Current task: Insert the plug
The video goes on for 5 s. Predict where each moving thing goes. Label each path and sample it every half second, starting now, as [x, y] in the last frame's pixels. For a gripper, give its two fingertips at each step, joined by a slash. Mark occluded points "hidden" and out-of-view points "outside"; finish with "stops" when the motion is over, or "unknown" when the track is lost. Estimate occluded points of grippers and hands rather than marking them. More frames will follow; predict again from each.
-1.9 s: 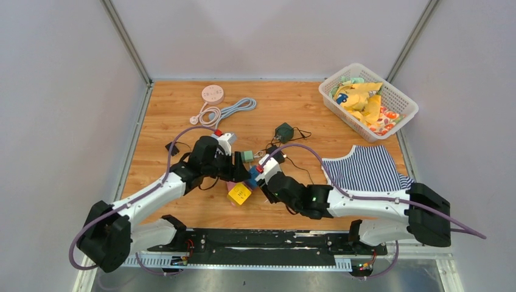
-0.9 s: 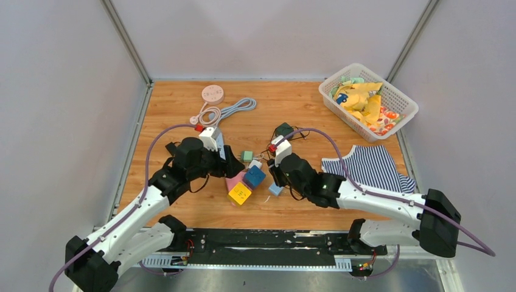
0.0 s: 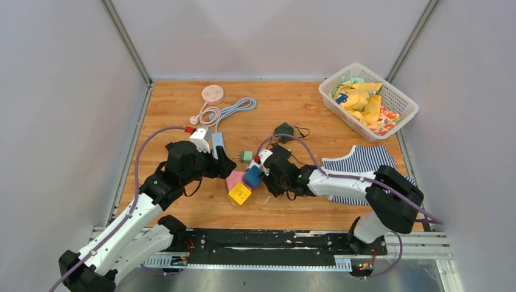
white plug adapter: [255, 165] [256, 164] [256, 164] [256, 164] [258, 165] [259, 169] [262, 171] [266, 173] [273, 177] hidden hidden
robot's left gripper: [219, 161]/[235, 163] [224, 165]/[238, 169] [220, 165]/[235, 166] [224, 154]/[240, 153] [223, 149]/[238, 147] [221, 152]/[237, 150] [219, 151]/[234, 150] [218, 154]/[233, 153] [222, 156]/[236, 156] [236, 159]/[248, 159] [243, 166]/[251, 167]
robot's right gripper: [270, 188]/[276, 182] [270, 180]/[273, 178] [265, 172]/[276, 166] [254, 147]/[265, 141] [250, 160]/[261, 155] [250, 167]/[261, 163] [253, 169]/[265, 163] [258, 171]/[266, 167] [268, 171]/[276, 165] [255, 169]/[262, 159] [240, 174]/[245, 162]

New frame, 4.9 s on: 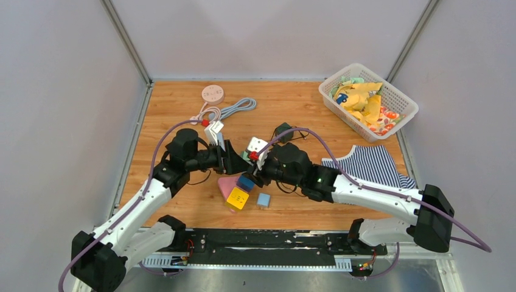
white plug adapter: hidden hidden [249, 166] [250, 160] [248, 161] [248, 160] [253, 158] [259, 160] [261, 169] [256, 171] [252, 173]
robot's left gripper: [243, 165]/[252, 166] [245, 168]/[248, 168] [247, 161]/[249, 161] [249, 158]/[249, 156] [249, 158]/[247, 156] [248, 158]/[247, 156] [250, 160]/[247, 154] [244, 160]/[247, 155] [238, 164]/[244, 161] [229, 170]/[238, 169] [233, 172]/[240, 171]
robot's right gripper: [242, 173]/[247, 162] [237, 173]/[242, 162] [250, 179]/[261, 158] [250, 177]/[260, 154] [246, 174]/[255, 153] [245, 165]/[250, 154] [254, 155]/[260, 144] [263, 149]/[271, 140] [261, 170]/[267, 161] [252, 175]/[257, 167] [250, 176]/[254, 167]

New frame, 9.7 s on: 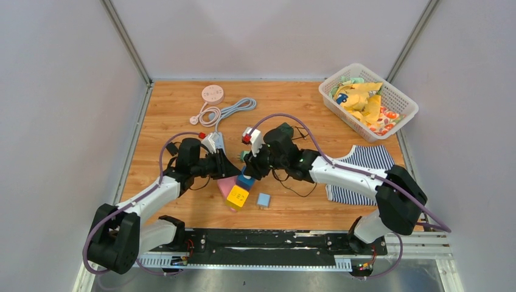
white plug adapter: [248, 173] [249, 174] [250, 175] [249, 175] [247, 174] [246, 173] [245, 173] [245, 173] [245, 173] hidden [272, 185]
robot's right gripper: [247, 174]/[252, 166] [243, 173]/[249, 165] [249, 177]/[256, 170] [250, 178]/[257, 171] [249, 177]/[256, 170] [250, 177]/[256, 169] [250, 177]/[255, 169] [251, 176]/[256, 168] [250, 176]/[256, 168] [254, 181]/[262, 170] [260, 177]/[266, 170]

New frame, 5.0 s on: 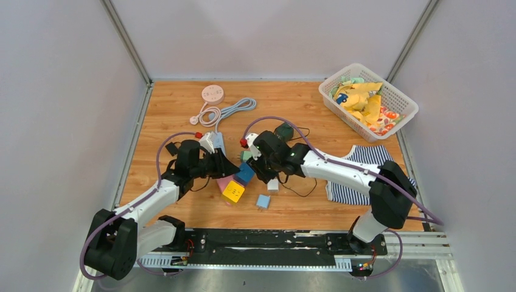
white plug adapter: [272, 185] [274, 187] [269, 177] [262, 163] [252, 154] [248, 151] [247, 147] [247, 145] [246, 150] [246, 154] [248, 156]
robot's left gripper: [236, 169]/[239, 169] [227, 162]/[238, 161] [220, 163]/[232, 163] [229, 155]/[240, 160] [239, 154]/[250, 161] [243, 148]/[253, 154] [249, 150]/[251, 151] [247, 149]/[250, 152] [248, 151]/[251, 155] [249, 154]/[252, 159] [245, 152]/[253, 162]
robot's right gripper: [259, 177]/[265, 170] [270, 184]/[281, 177] [270, 185]/[279, 180] [262, 157]/[272, 153] [248, 143]/[257, 141] [244, 141]/[253, 139] [243, 140]/[252, 139] [250, 145]/[262, 139] [246, 147]/[259, 141] [248, 152]/[257, 148] [249, 153]/[257, 149]

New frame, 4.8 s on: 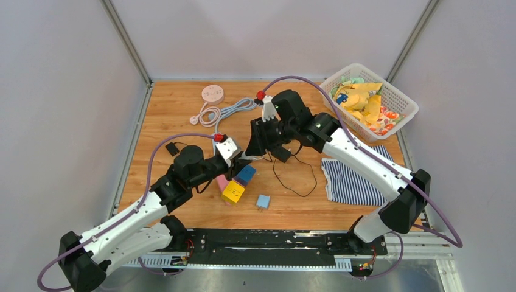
white plug adapter: [247, 156] [250, 155] [252, 157] [247, 166] [246, 168] stops
robot's left gripper: [248, 154]/[251, 159] [237, 154]/[253, 165] [227, 160]/[239, 160] [231, 170]/[239, 169] [233, 169]/[239, 168] stops
robot's right gripper: [247, 153]/[255, 149] [258, 156]/[265, 149] [250, 160]/[255, 151] [247, 167]/[252, 158] [247, 170]/[252, 161] stops

